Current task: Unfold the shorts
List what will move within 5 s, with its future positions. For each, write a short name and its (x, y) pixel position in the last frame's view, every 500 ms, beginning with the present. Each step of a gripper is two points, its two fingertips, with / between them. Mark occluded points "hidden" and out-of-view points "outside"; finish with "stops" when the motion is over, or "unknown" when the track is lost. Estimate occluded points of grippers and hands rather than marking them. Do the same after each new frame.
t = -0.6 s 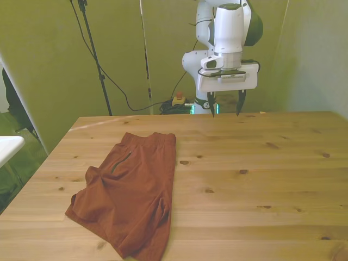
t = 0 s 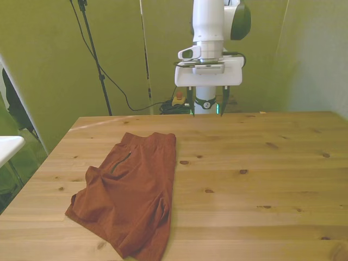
rust-red shorts: (132, 196) (132, 196) (132, 196) (132, 196) (132, 196) (132, 196) (132, 196) (133, 196) (142, 199) (159, 203) (169, 204)
gripper: (194, 114)/(219, 114) (136, 120)/(160, 123) (88, 139)/(106, 146) (79, 170)/(94, 179) (88, 184)/(103, 192) (95, 189)/(106, 196) (97, 192)/(102, 195) (108, 191)/(108, 191) (167, 175)/(167, 175) (240, 185)/(240, 185) (262, 198)/(262, 198)

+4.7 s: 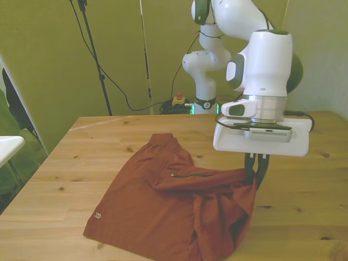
rust-red shorts: (167, 204) (170, 205) (173, 206) (176, 207) (176, 207) (176, 207) (176, 207) (176, 207) (176, 207) (177, 206) (184, 201)
gripper: (254, 188)/(254, 188) (264, 201)/(264, 201) (254, 181)/(269, 183) (178, 147)/(205, 149) (145, 157)/(173, 154) (135, 176)/(163, 173) (143, 185)/(171, 181) (151, 187)/(170, 184) (158, 187)/(164, 186) (177, 173)/(177, 173) (223, 145)/(223, 145)

